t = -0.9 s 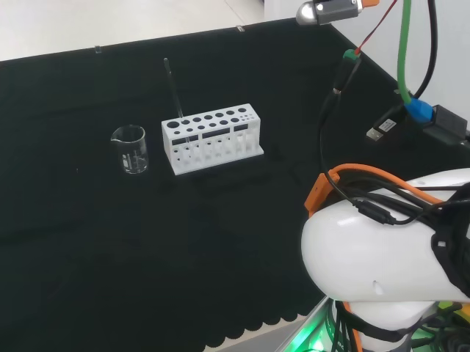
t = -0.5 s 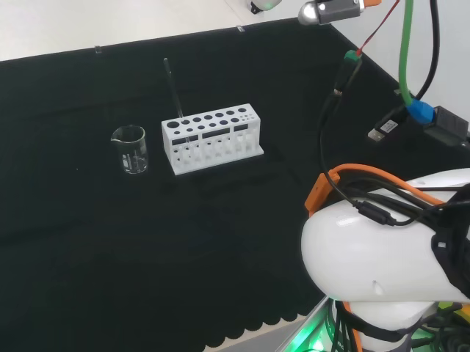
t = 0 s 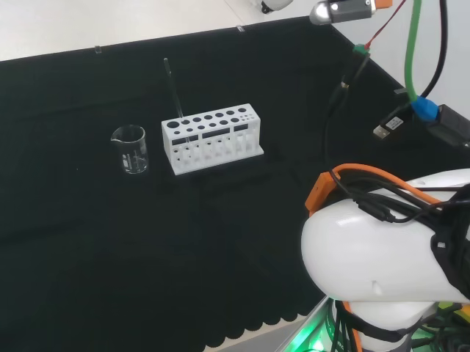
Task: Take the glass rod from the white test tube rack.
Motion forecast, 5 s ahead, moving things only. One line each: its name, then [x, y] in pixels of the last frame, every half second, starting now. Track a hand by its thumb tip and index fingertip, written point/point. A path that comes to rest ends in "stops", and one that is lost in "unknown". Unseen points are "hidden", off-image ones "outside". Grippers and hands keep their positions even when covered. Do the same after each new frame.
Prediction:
five-fingered robot hand: [261, 9]/[267, 0] [244, 10]/[251, 0] [228, 15]/[235, 1] [211, 21]/[218, 2] [195, 26]/[201, 3] [173, 43]/[179, 21] [162, 59]/[167, 41] [155, 58]/[161, 41] [158, 60]/[164, 44] [160, 63]/[166, 47] [162, 68]/[167, 52]

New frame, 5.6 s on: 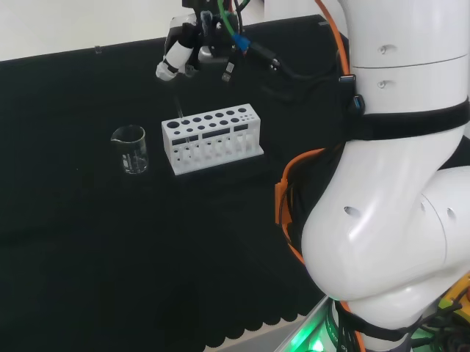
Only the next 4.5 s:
glass rod: [179, 108] [180, 108] [180, 108] [181, 108] [183, 107] [181, 98] [179, 92] [181, 85] [181, 79] [174, 73]
five-fingered robot hand: [163, 73]/[169, 58] [165, 73]/[169, 59] [168, 73]/[169, 60] [170, 73]/[170, 61] [178, 77]/[172, 65] [178, 67]/[171, 55] [173, 62]/[166, 49] [175, 56]/[169, 43] [178, 52]/[173, 39] [176, 45]/[170, 31]

